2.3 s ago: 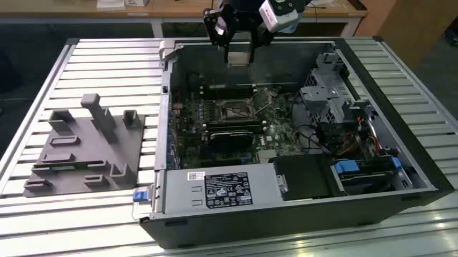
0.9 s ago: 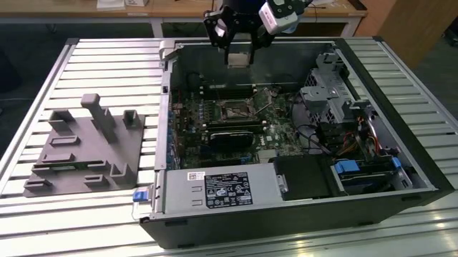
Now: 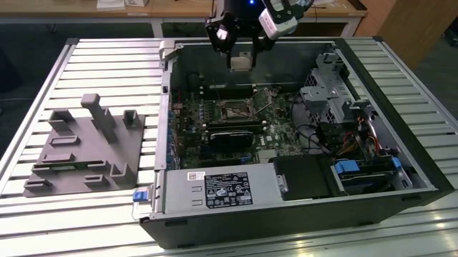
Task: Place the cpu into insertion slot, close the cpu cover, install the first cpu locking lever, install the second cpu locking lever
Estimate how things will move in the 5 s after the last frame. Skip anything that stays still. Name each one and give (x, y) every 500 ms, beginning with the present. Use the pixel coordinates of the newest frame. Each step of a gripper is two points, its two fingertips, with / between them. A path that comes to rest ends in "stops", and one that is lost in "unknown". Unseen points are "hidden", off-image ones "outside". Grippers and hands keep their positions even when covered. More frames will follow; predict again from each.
silver square CPU: (240, 64) (240, 68) (240, 71) (240, 74) (241, 77) (242, 81) (242, 84) (242, 86) (241, 89) (241, 91) (241, 94)
gripper: (251, 71)/(231, 71) (251, 74)/(231, 75) (250, 77)/(231, 78) (250, 80)/(231, 81) (251, 83)/(232, 84) (252, 86)/(233, 87) (252, 88)/(233, 89) (251, 91)/(233, 92) (251, 94)/(233, 95) (250, 97)/(232, 98) (250, 99)/(232, 100)

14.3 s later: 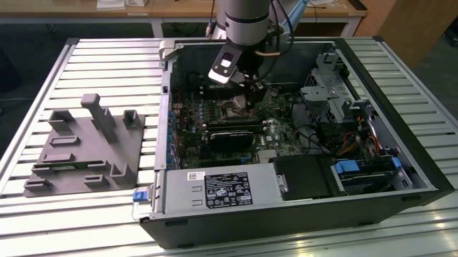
gripper: (250, 112)/(241, 100) (249, 113)/(242, 101) (248, 114)/(243, 101) (247, 115)/(243, 102) (247, 114)/(243, 102) (245, 113)/(242, 101) (244, 114)/(241, 102) (243, 116)/(241, 103) stops

